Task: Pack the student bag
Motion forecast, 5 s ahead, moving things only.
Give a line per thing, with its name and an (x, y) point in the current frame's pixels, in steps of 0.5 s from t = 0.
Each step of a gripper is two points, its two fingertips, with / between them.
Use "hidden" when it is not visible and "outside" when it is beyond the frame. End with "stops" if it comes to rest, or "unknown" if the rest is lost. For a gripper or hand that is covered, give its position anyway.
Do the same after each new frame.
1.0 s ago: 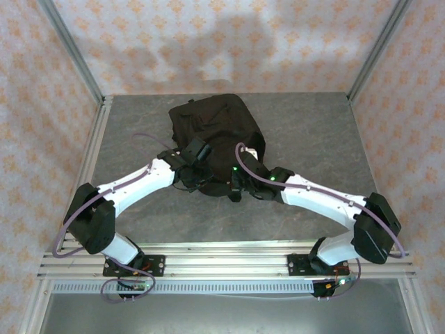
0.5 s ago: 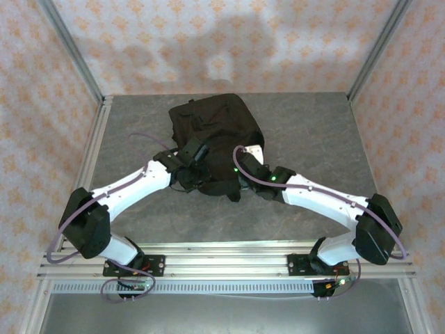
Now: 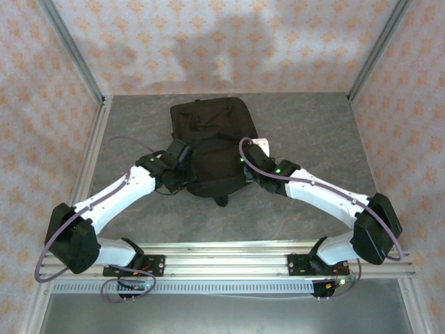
black backpack: (214, 146) (204, 149) (204, 150) (203, 150) (203, 150) (202, 150) (205, 153) (213, 156) (222, 159) (225, 162) (226, 163)
robot's left gripper: (188, 180)/(188, 180) (156, 179)/(162, 175) (183, 190)/(197, 177) (201, 194)/(212, 180) (210, 185)/(210, 185) (203, 190)/(203, 190) (194, 194)/(194, 194) (203, 190)/(203, 190) (237, 193)/(237, 193) (222, 190)/(249, 188) (144, 124)/(175, 120)
robot's right gripper: (256, 164)/(256, 164) (233, 171)/(233, 171) (234, 170)/(234, 170) (235, 169)/(235, 169) (236, 168)/(236, 168) (239, 167)/(239, 167) (247, 158)/(247, 158) (254, 148)/(254, 148) (277, 148)/(277, 148) (270, 136)/(295, 143) (285, 113)/(314, 117)

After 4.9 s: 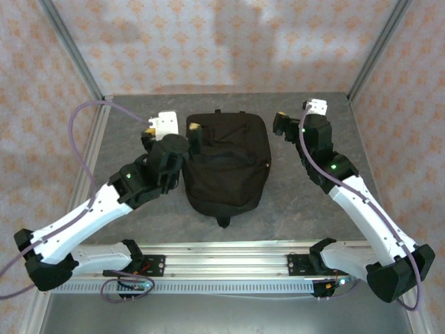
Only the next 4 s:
robot's left gripper: (160, 128)/(193, 126) (123, 167)/(149, 162) (125, 166)/(149, 160) (129, 160)/(154, 156) (134, 157)/(158, 155) stops
robot's right gripper: (283, 114)/(312, 119) (288, 148)/(316, 146) (309, 158)/(334, 166) (300, 155)/(323, 160) stops

